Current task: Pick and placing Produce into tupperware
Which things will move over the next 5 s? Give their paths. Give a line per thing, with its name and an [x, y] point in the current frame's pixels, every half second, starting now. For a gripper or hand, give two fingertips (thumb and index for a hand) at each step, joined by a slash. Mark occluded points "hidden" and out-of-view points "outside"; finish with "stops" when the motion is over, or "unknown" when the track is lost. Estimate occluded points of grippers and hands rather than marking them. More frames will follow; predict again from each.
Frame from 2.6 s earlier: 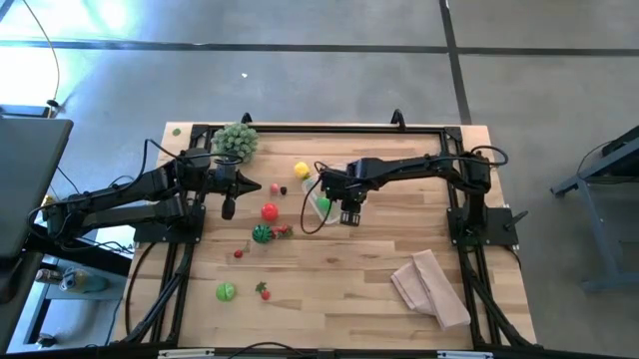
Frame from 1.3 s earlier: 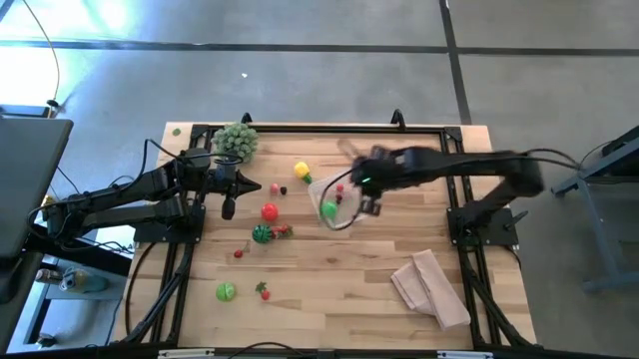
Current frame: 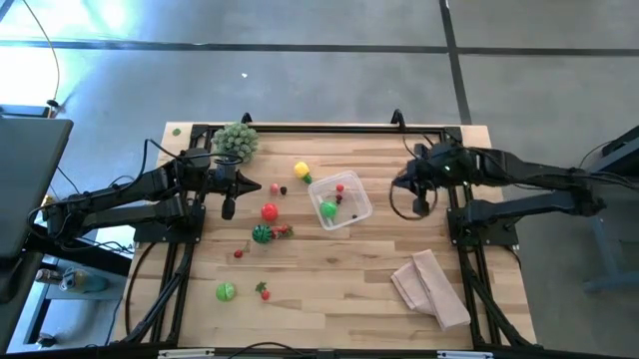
human hand: outside outside outside outside outside outside outside outside [238, 350]/[242, 333] [252, 352]/[256, 336] [267, 354]/[270, 338]
robot's left gripper: [261, 187]/[261, 187] [261, 187]/[261, 187] [261, 187]/[261, 187] [261, 187]/[261, 187] [262, 187]/[262, 187] [262, 185]/[262, 185] [273, 172]/[273, 172] [293, 149]/[293, 149] [286, 151]/[286, 151] [305, 159]/[305, 159] [311, 162]/[310, 164]
robot's right gripper: [392, 184]/[392, 183] [390, 176]/[390, 176] [397, 172]/[397, 172] stops

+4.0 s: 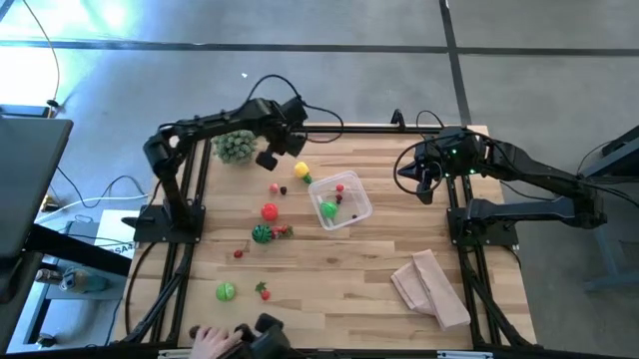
human hand: [238, 350]/[242, 333] [252, 352]/[256, 336] [267, 354]/[270, 338] [268, 352]/[270, 337] [271, 347]/[272, 332] [276, 345]/[277, 330] [281, 347]/[284, 331] [285, 351]/[289, 336] [286, 354]/[291, 339] [286, 355]/[290, 342] [283, 356]/[283, 343]
robot's left gripper: [286, 151]/[286, 151] [305, 159]/[305, 159] [311, 162]/[310, 164] [303, 165]/[296, 174] [302, 161]/[295, 169] [309, 158]/[302, 166] [312, 161]/[303, 168] [316, 170]/[307, 177] [317, 172]/[308, 179] [319, 177]/[310, 184] [318, 170]/[311, 178]

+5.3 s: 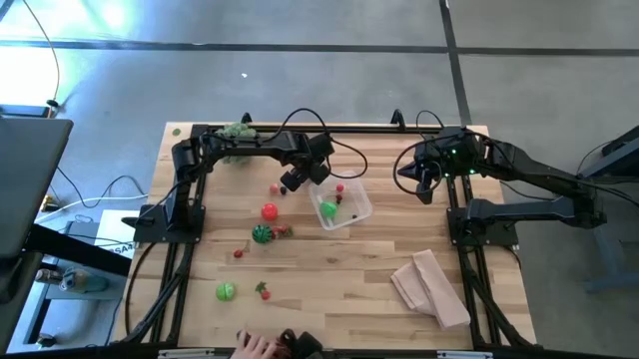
yellow toy pineapple: hidden [308, 175] [308, 175] [309, 175] [309, 175] [309, 175] [309, 175] [309, 175] [311, 171] [317, 166] [325, 167]
robot's left gripper: [317, 166]/[309, 175] [318, 164]/[307, 178] [315, 163]/[305, 176] [315, 164]/[305, 178] [315, 167]/[305, 179] [314, 168]/[305, 178] [313, 168]/[305, 178] [312, 168]/[305, 179] [310, 164]/[306, 176] [308, 151]/[306, 165] [327, 161]/[324, 174]

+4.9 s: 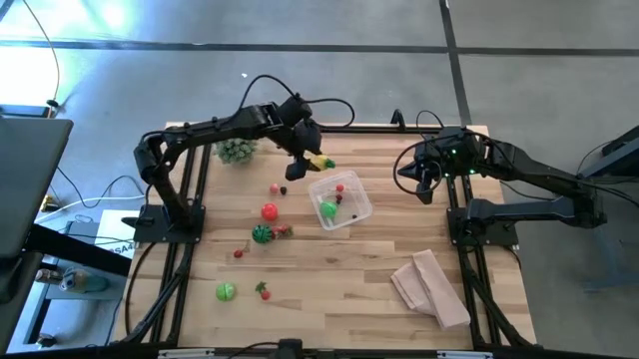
yellow toy pineapple: [323, 163] [337, 186] [340, 191] [336, 196] [334, 197] [333, 197] [332, 196] [329, 194] stops
robot's left gripper: [322, 158]/[320, 171] [337, 177]/[333, 191] [340, 185]/[337, 198] [336, 191]/[333, 204] [333, 192]/[330, 205] [332, 190]/[329, 203] [333, 188]/[329, 204] [329, 183]/[325, 199] [299, 180]/[299, 192] [278, 185]/[280, 194] [274, 184]/[275, 193]

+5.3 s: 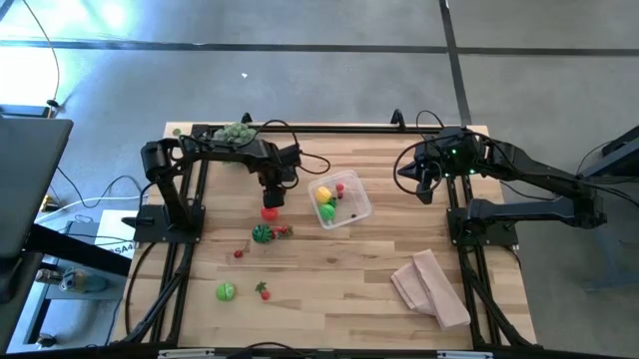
pink toy berry: hidden hidden hidden hidden hidden hidden hidden [314, 175] [332, 187] [339, 195] [337, 199]
robot's left gripper: [273, 184]/[275, 194] [274, 184]/[276, 193] [274, 184]/[276, 193] [273, 184]/[274, 193] [274, 185]/[275, 191] [274, 185]/[275, 192] [281, 177]/[283, 183] [319, 167]/[318, 174] [337, 185]/[335, 191] [338, 197]/[336, 203] [338, 199]/[336, 205]

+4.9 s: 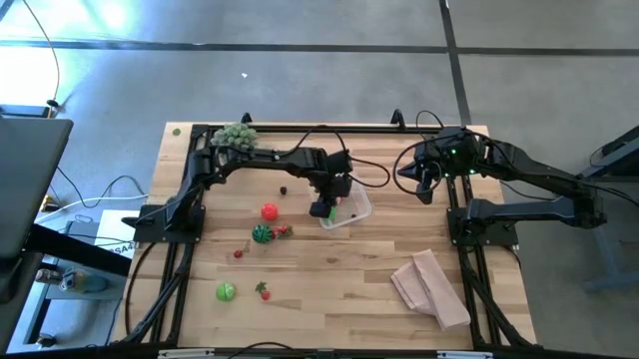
pink toy berry: [337, 199] [337, 199] [353, 194] [350, 195] stops
robot's left gripper: [338, 198]/[336, 205] [338, 198]/[335, 205] [338, 195]/[335, 206] [324, 184]/[322, 194] [299, 178]/[299, 186] [285, 178]/[287, 186] [283, 184]/[282, 192] stops

